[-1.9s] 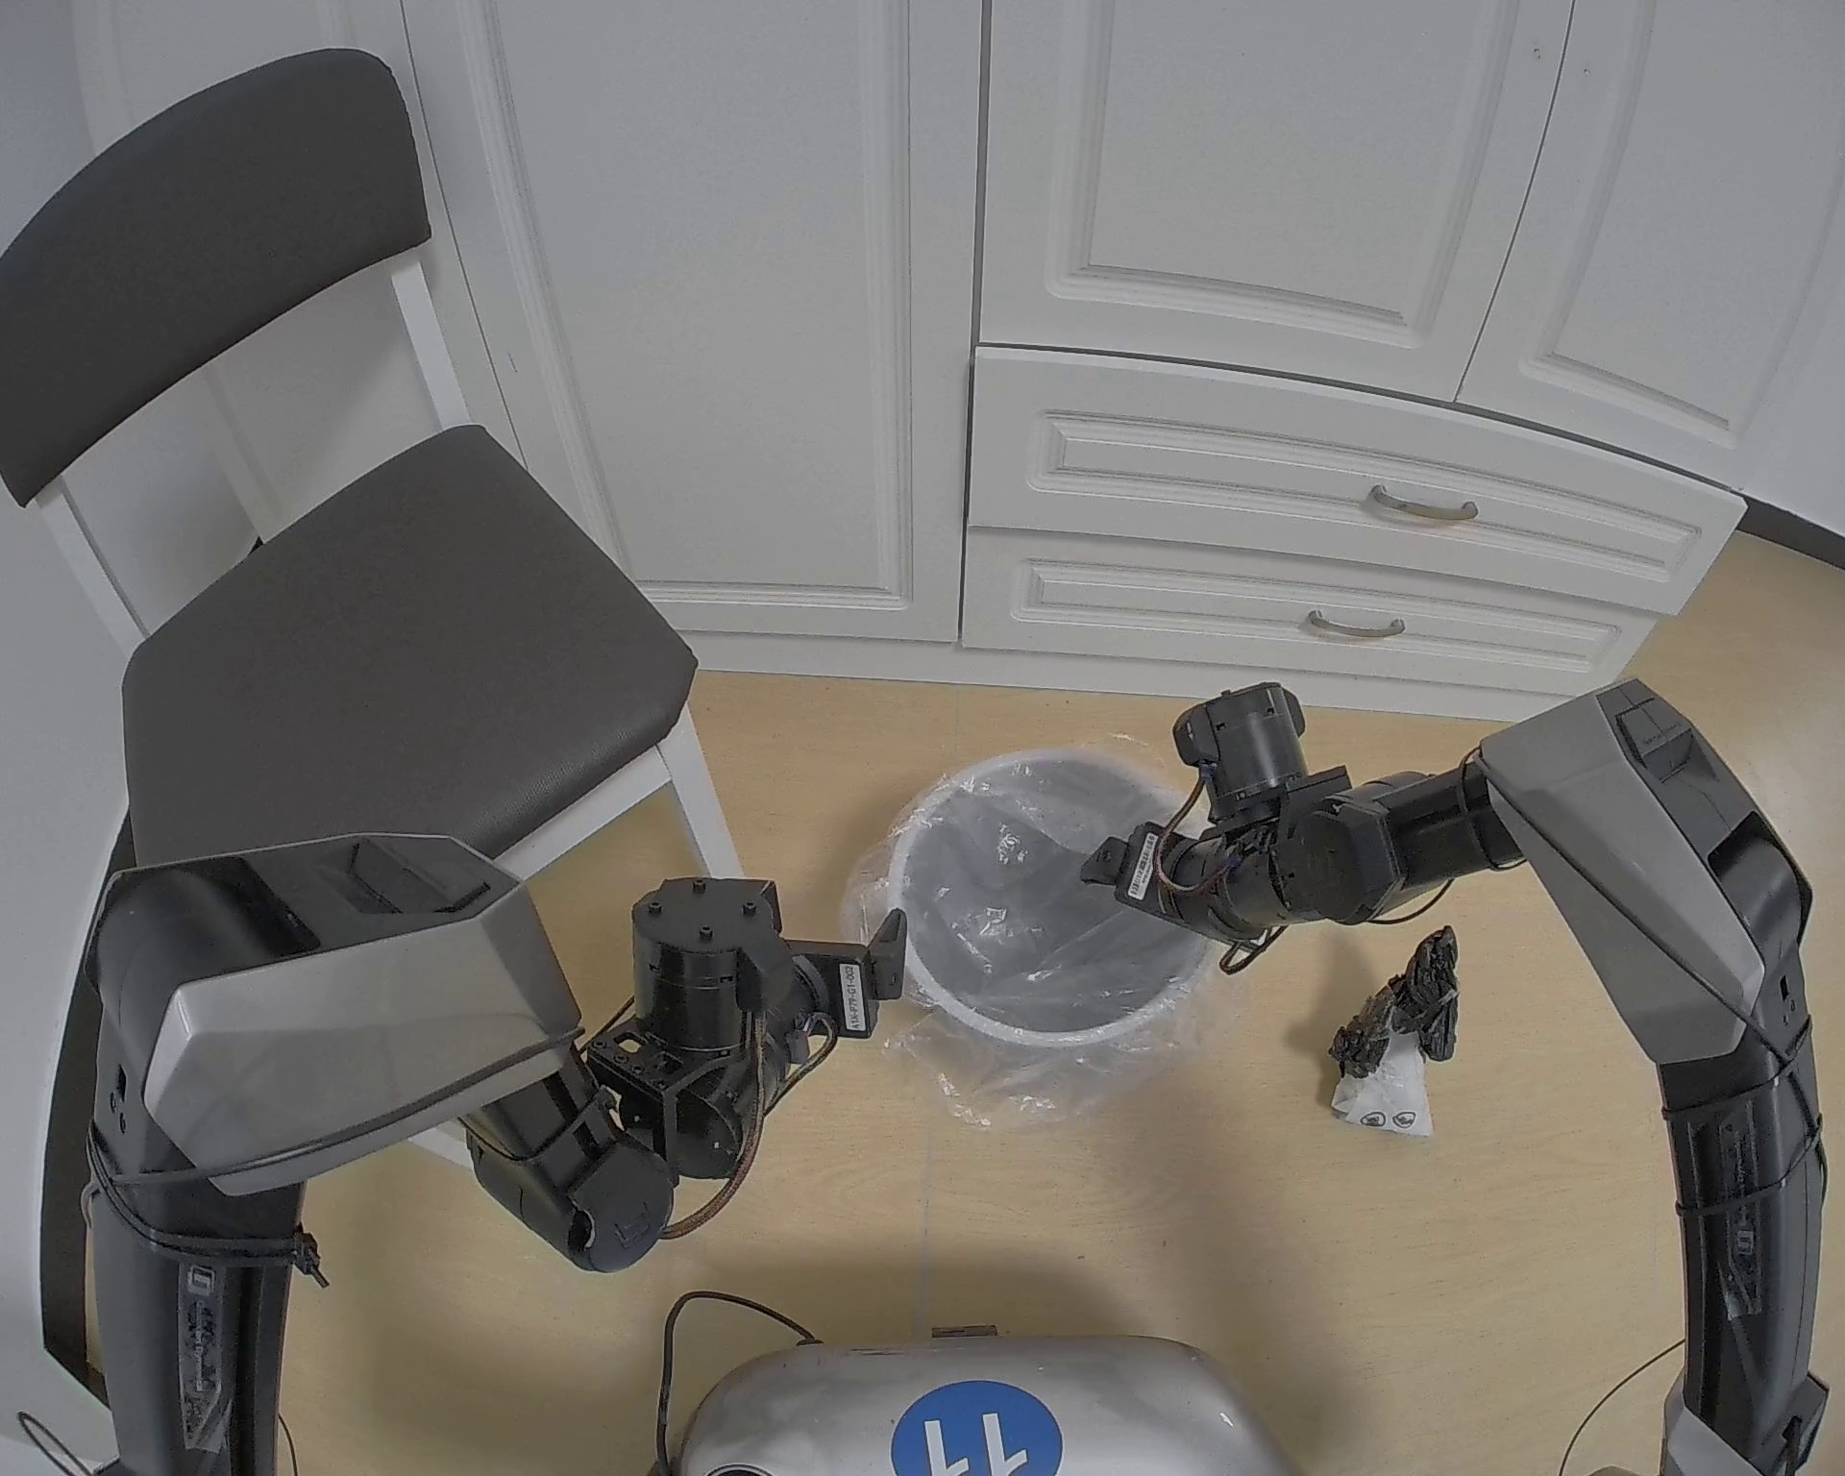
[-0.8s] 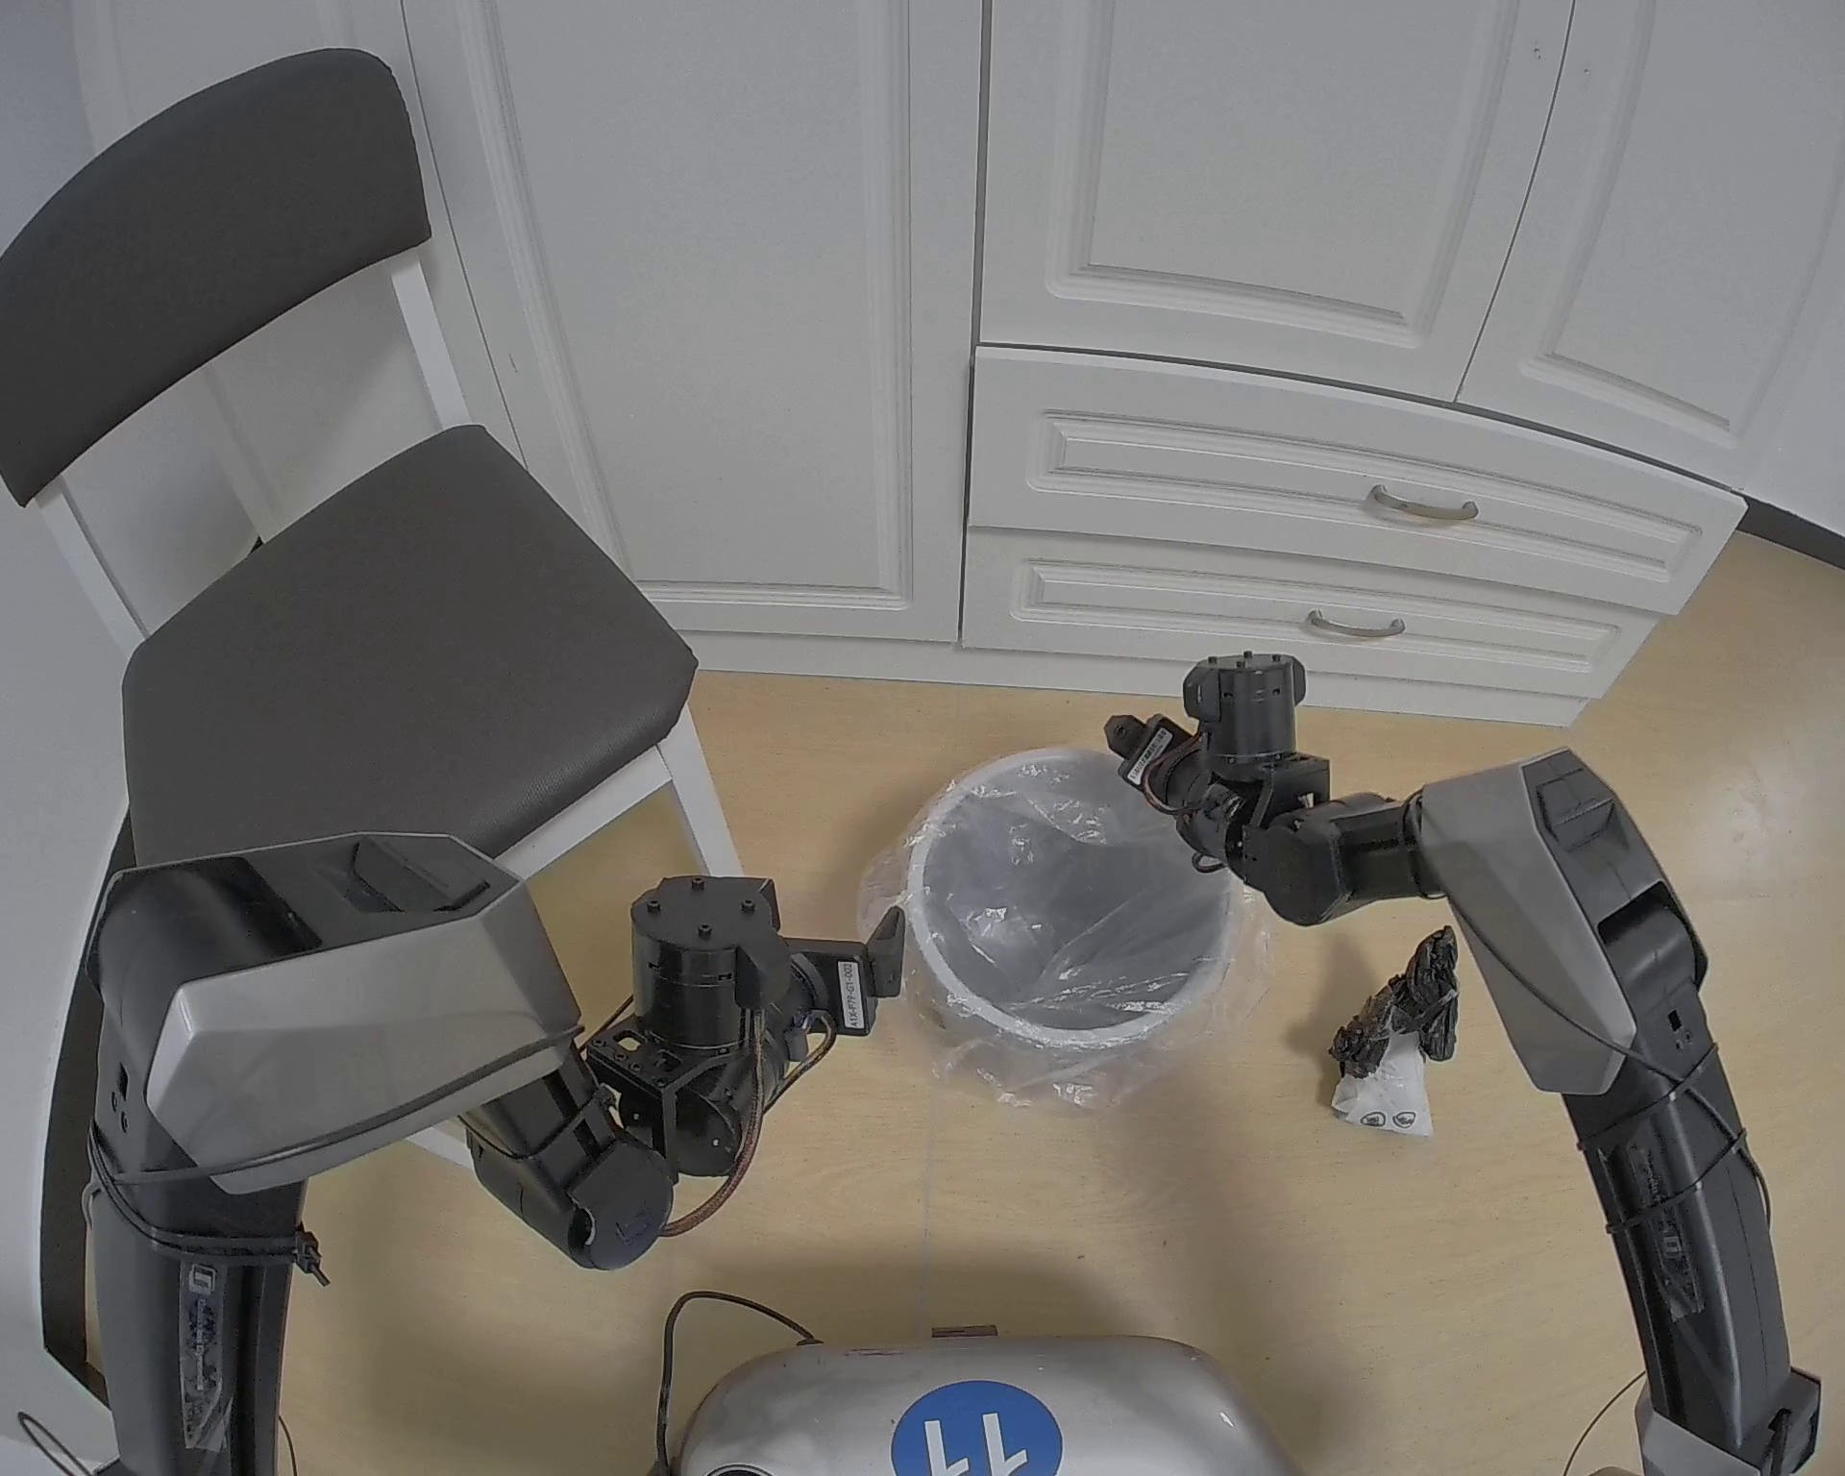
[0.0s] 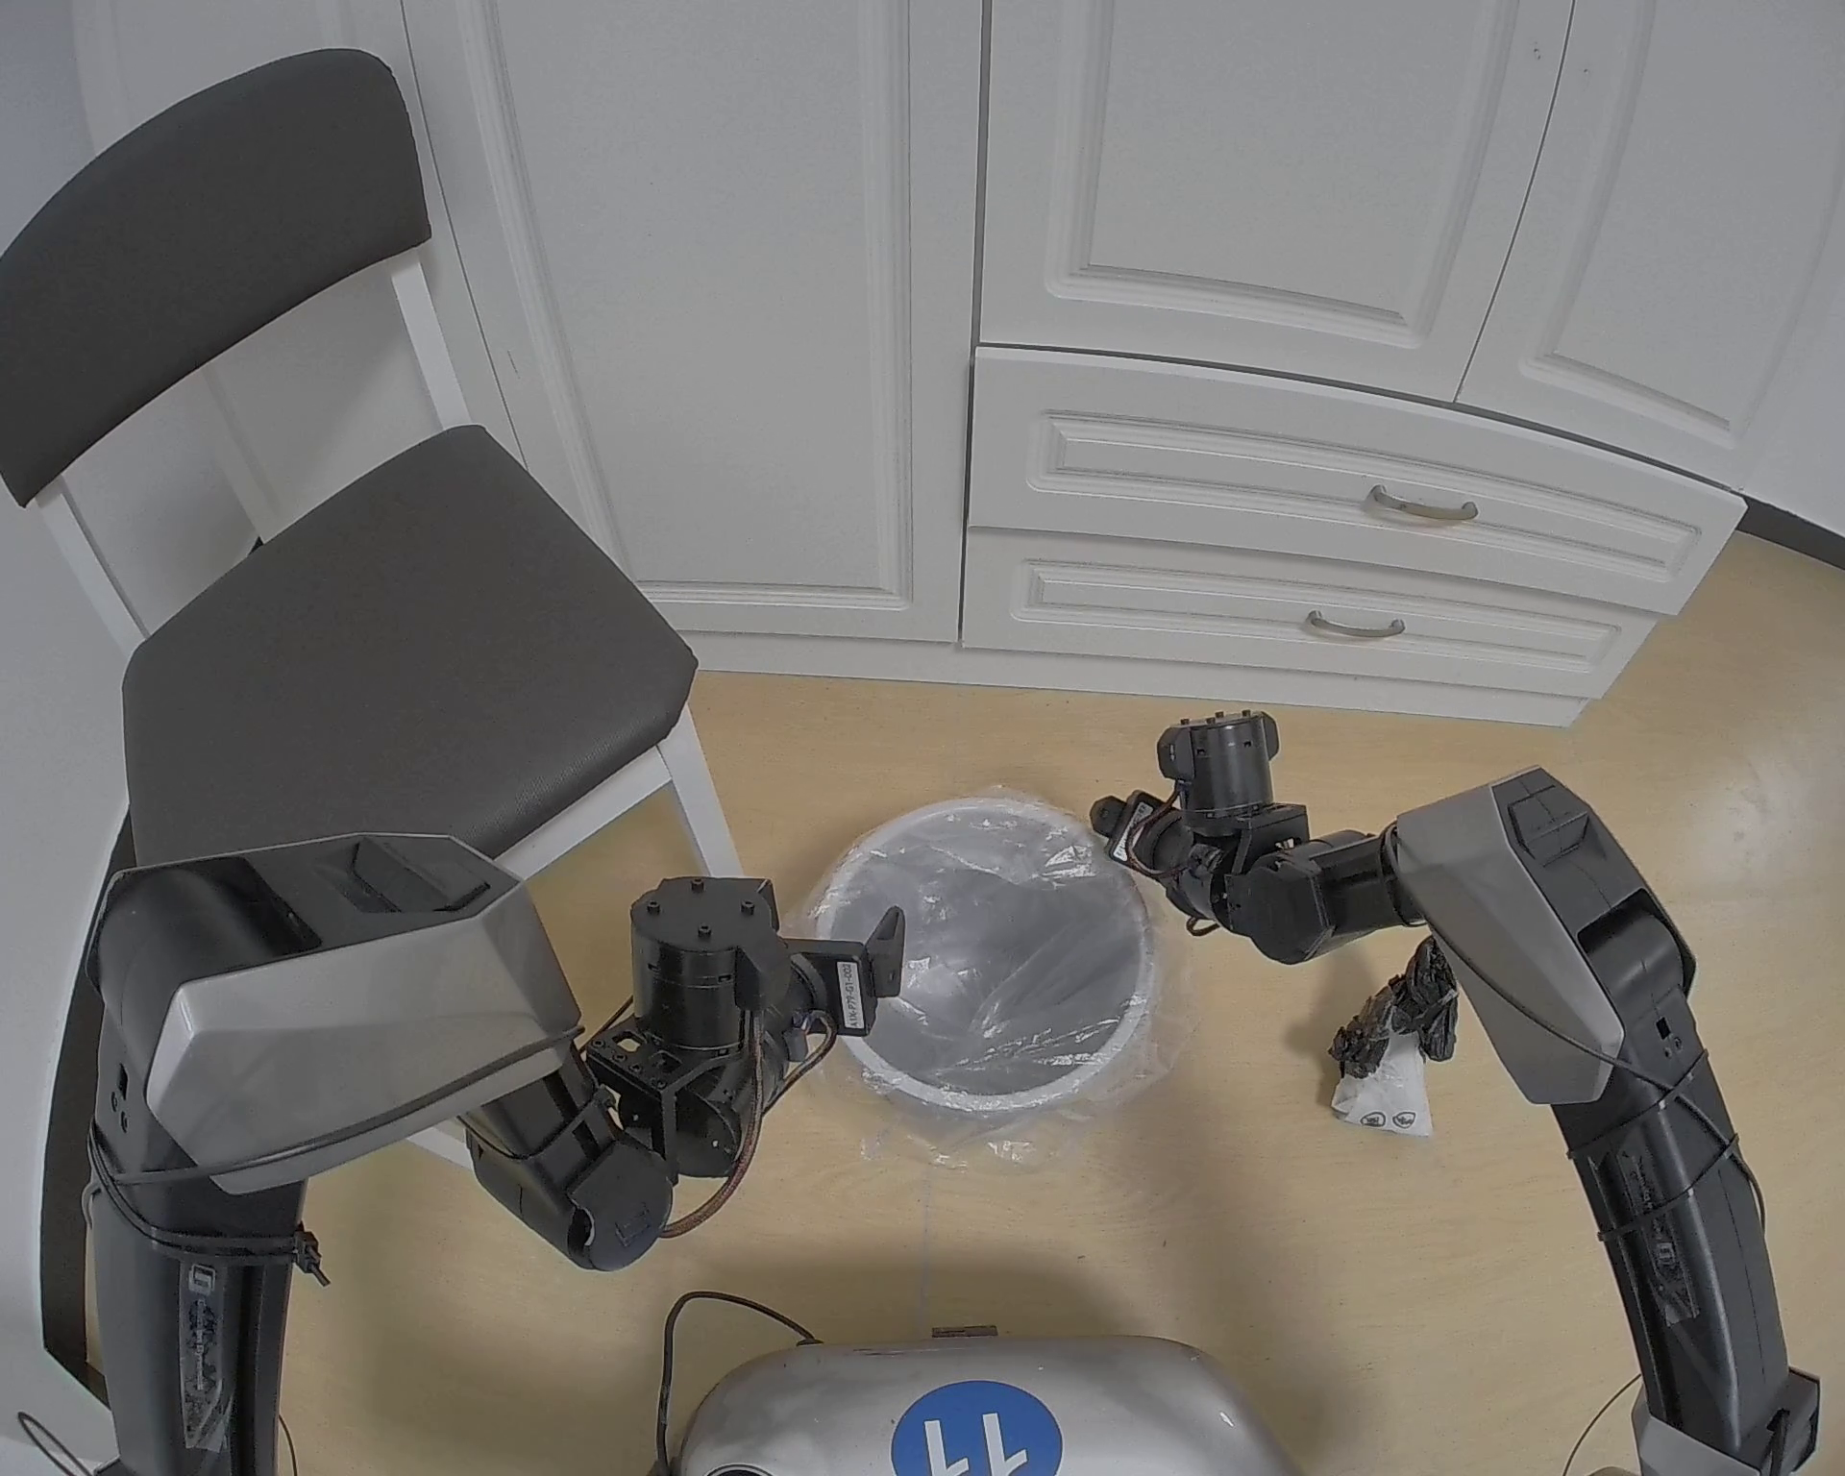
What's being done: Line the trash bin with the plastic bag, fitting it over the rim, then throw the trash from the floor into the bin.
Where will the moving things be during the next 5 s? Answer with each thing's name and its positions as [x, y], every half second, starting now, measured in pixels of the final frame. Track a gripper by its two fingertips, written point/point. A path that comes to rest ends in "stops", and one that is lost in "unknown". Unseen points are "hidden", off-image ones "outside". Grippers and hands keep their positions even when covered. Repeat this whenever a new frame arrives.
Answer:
white round trash bin: [986, 957] [986, 957] [986, 957] [1029, 966] [1027, 988] [1012, 1009] stops
clear plastic bag: [992, 969] [992, 969] [992, 969] [1026, 980] [1025, 1005] [1009, 1023] stops
crumpled black and white trash: [1398, 1041] [1398, 1041] [1398, 1041] [1398, 1041] [1398, 1041] [1398, 1041] [1398, 1041] [1398, 1041] [1398, 1041] [1416, 997] [1435, 954]
robot's left gripper: [745, 909]/[892, 914] [715, 914]/[856, 918] [672, 924]/[799, 916] [728, 981]/[856, 973] [744, 1055]/[877, 1068] [655, 1042]/[786, 1076] [658, 1013]/[793, 1050] [662, 985]/[805, 1035] [662, 964]/[808, 1019] [640, 922]/[793, 983] [625, 890]/[783, 951]
robot's right gripper: [1104, 811]/[1203, 860] [1148, 763]/[1255, 814] [1175, 743]/[1289, 793] [1185, 773]/[1302, 815] [1186, 795]/[1304, 831] [1197, 793]/[1314, 830] [1268, 873]/[1391, 872] [1405, 897]/[1506, 892] [1391, 923]/[1479, 944] [1382, 979]/[1442, 996] [1447, 917]/[1453, 918]

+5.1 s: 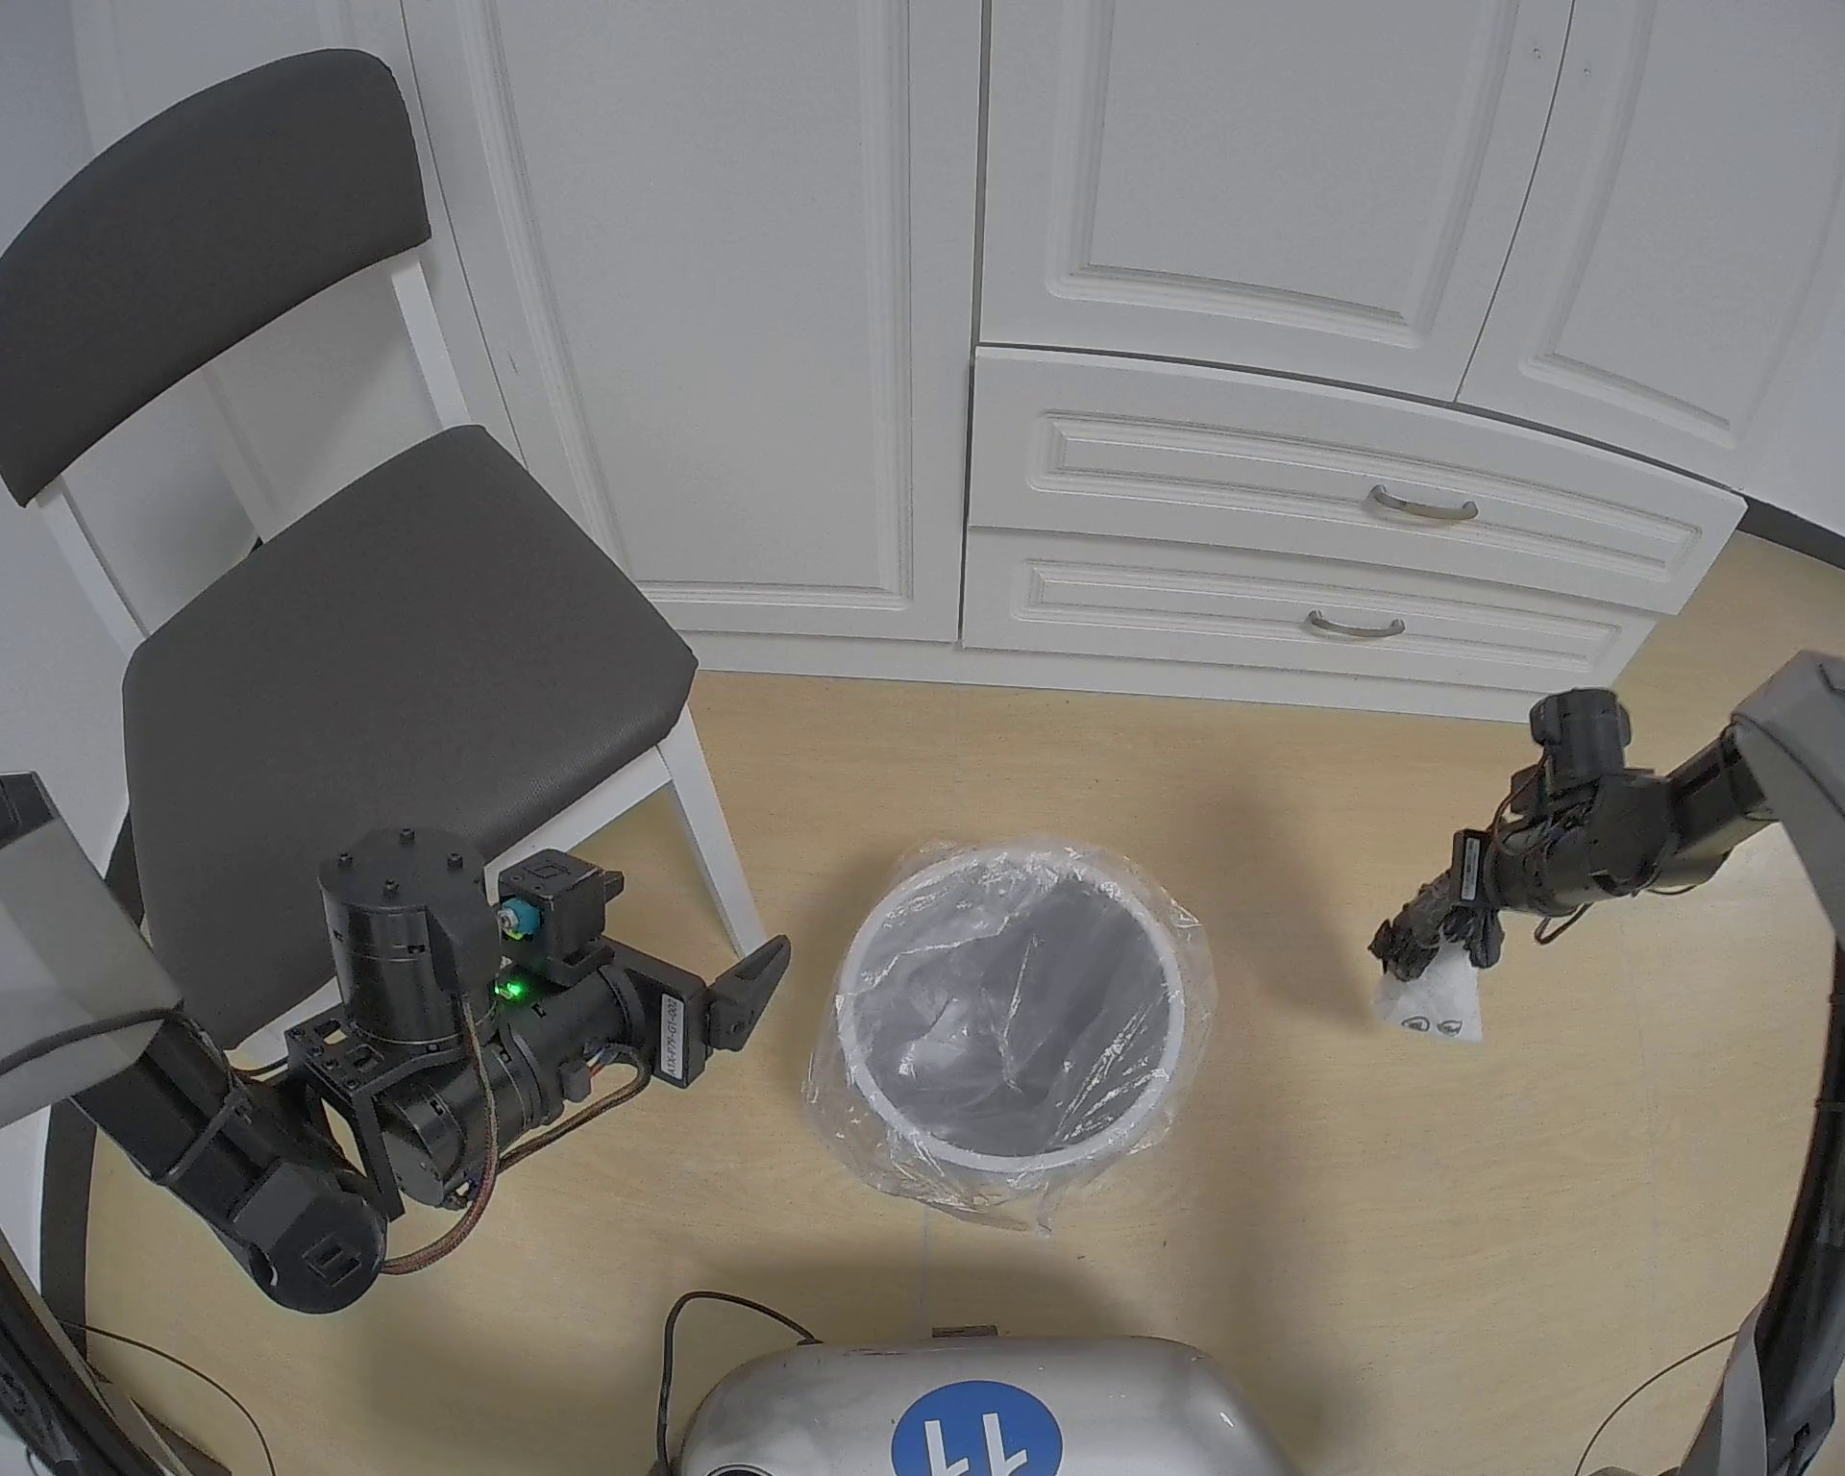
crumpled black and white trash: [1439, 946] [1391, 841] [1185, 854] [1052, 933] [1009, 1023] [997, 1038] stops
robot's left gripper: [620, 882]/[779, 943] [566, 778]/[740, 844] [386, 596]/[572, 658] [123, 484]/[293, 519] [112, 464]/[282, 493] [124, 463]/[295, 494] [133, 479]/[306, 522] [153, 487]/[326, 550] [163, 488]/[338, 556] [180, 498]/[358, 570] [195, 509]/[372, 585]
robot's right gripper: [1462, 885]/[1467, 886] [1452, 775]/[1459, 774] [1190, 787]/[1199, 787] [1065, 950]/[1074, 950] [1037, 983]/[1046, 982] [1025, 1003]/[1033, 1002] [1015, 985]/[1023, 985] [1040, 1041]/[1048, 1041] [1021, 1000]/[1029, 1000] [1025, 1004]/[1033, 1004] [1033, 1010]/[1040, 1011]

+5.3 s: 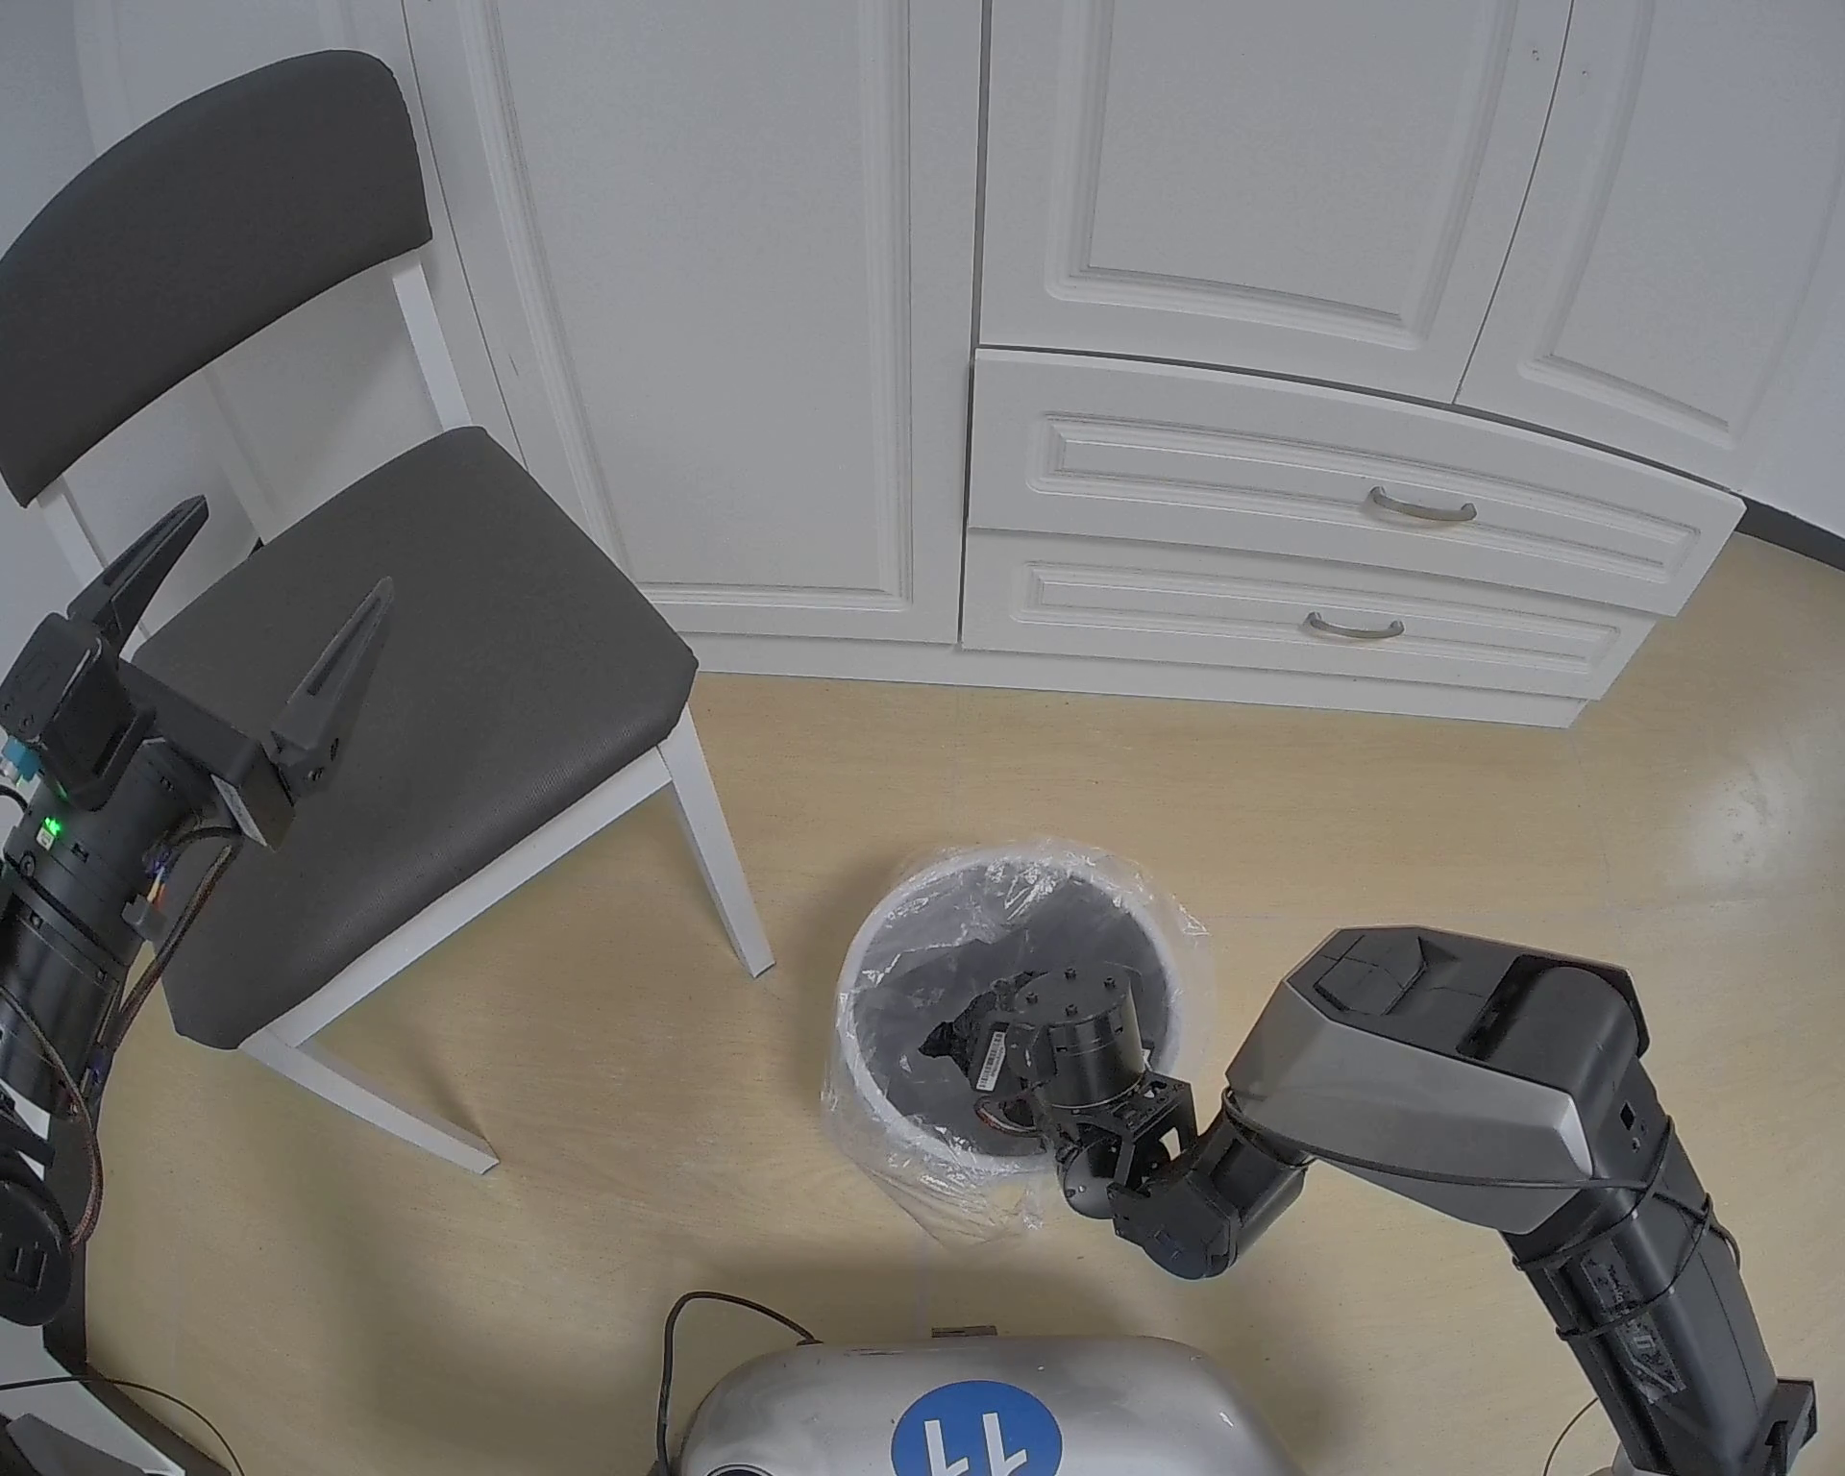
robot's left gripper: [200, 511]/[379, 589] [207, 510]/[388, 592] [271, 538]/[455, 630] [414, 626]/[587, 717] [428, 675]/[584, 729] [256, 617]/[409, 628] [46, 587]/[169, 527] outside outside outside outside
robot's right gripper: [1028, 1001]/[1044, 1003] [971, 942]/[1100, 967] [1022, 928]/[1171, 918] [1203, 883]/[1360, 820] [1360, 877]/[1503, 825] [1465, 940]/[1595, 901] [1732, 745]/[1832, 796] outside outside stops

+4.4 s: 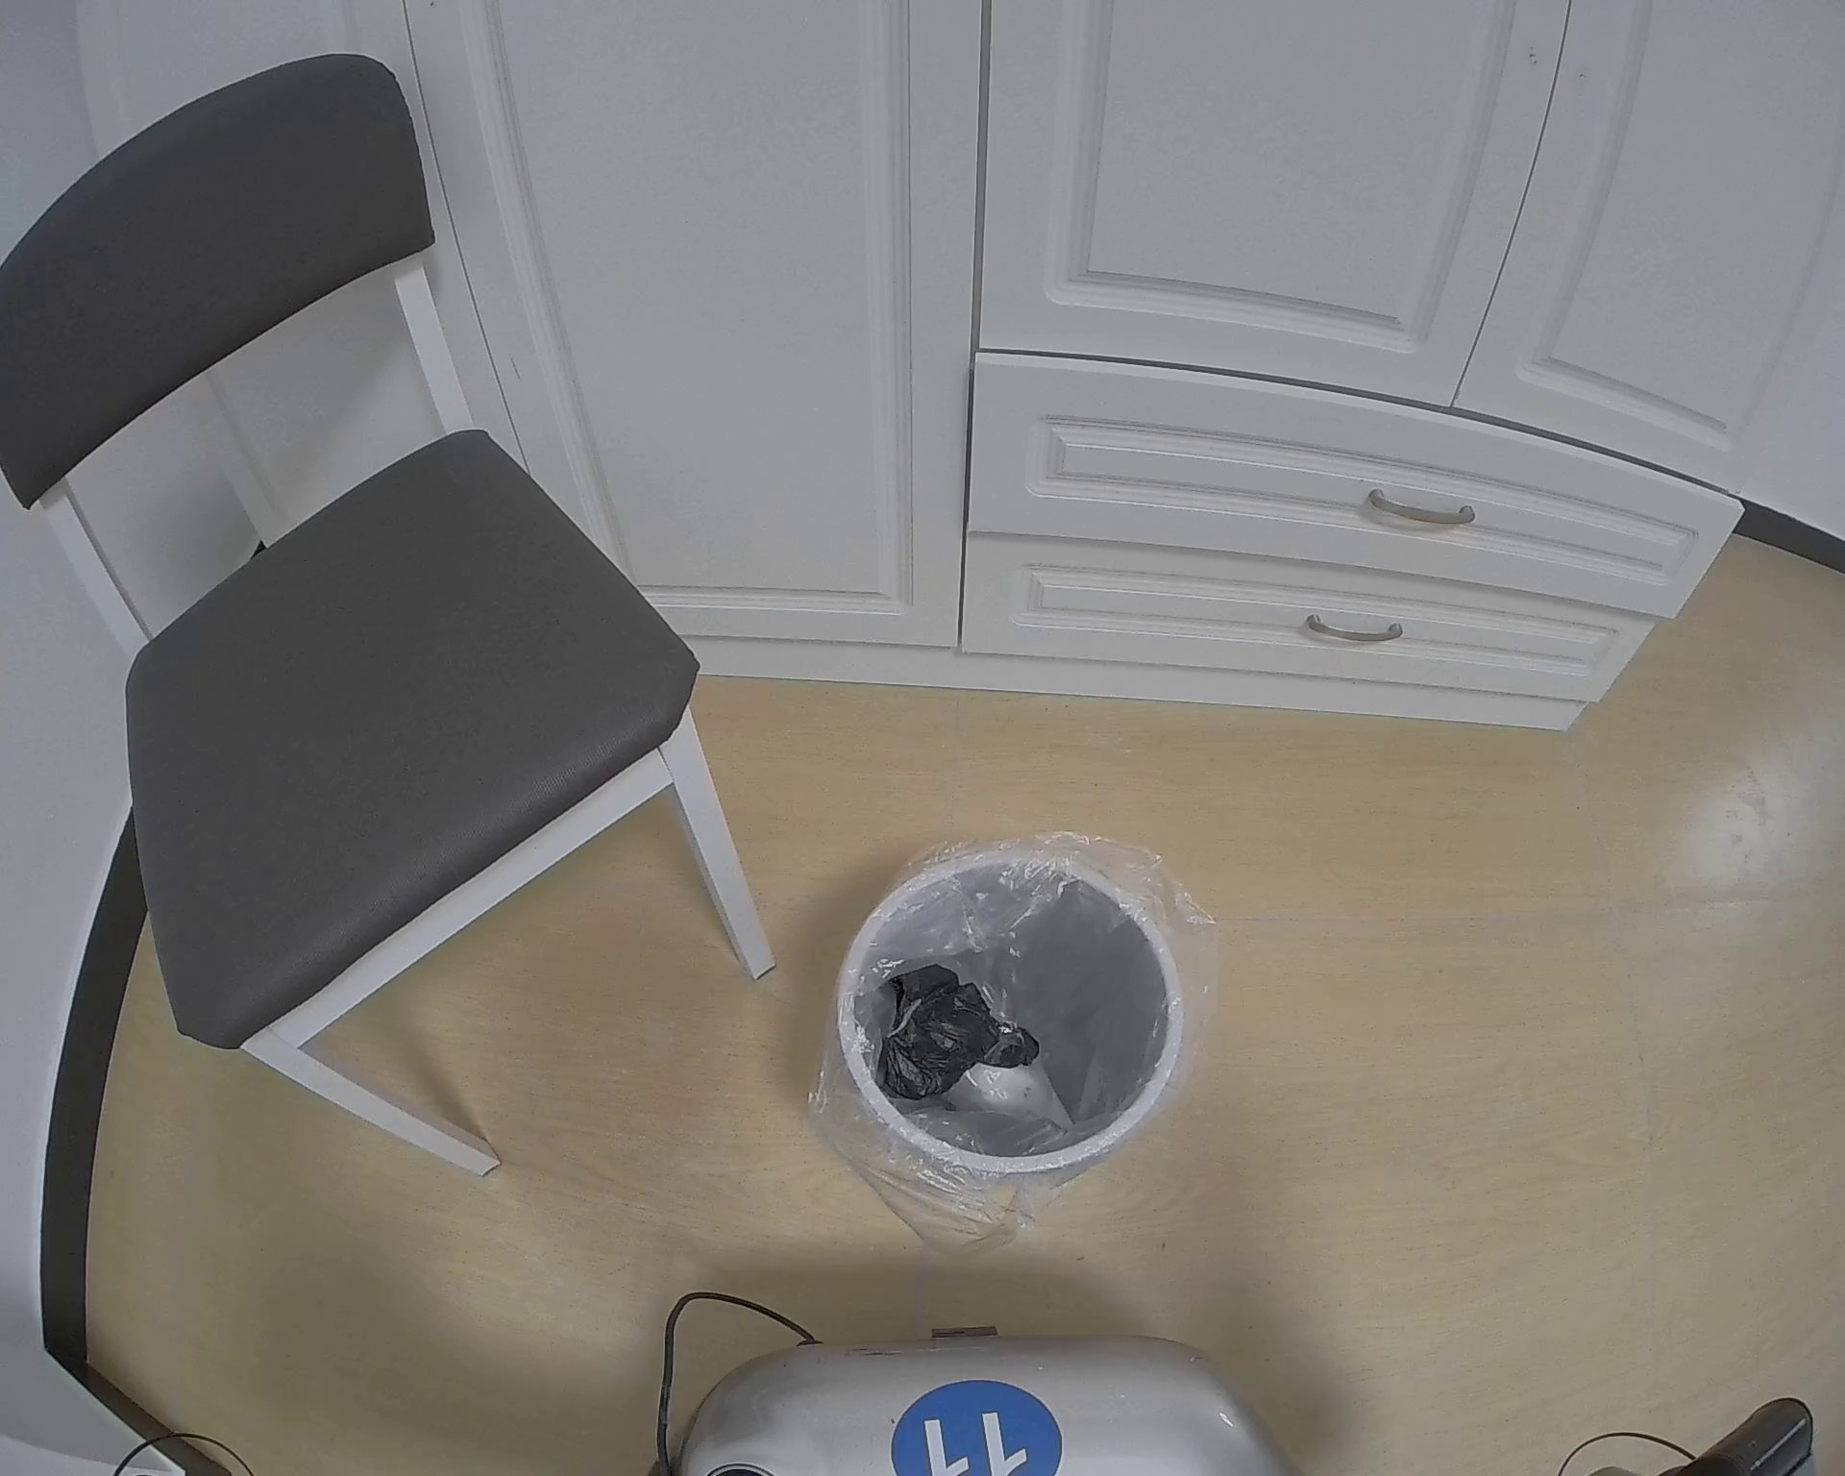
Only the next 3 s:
robot's left gripper: outside outside outside [16, 1209]/[130, 1239] [27, 1213]/[146, 1251] [80, 1237]/[214, 1305] [81, 1237]/[215, 1306]
robot's right gripper: outside outside outside outside outside [1792, 1179]/outside [1739, 1234]/[1840, 1162]

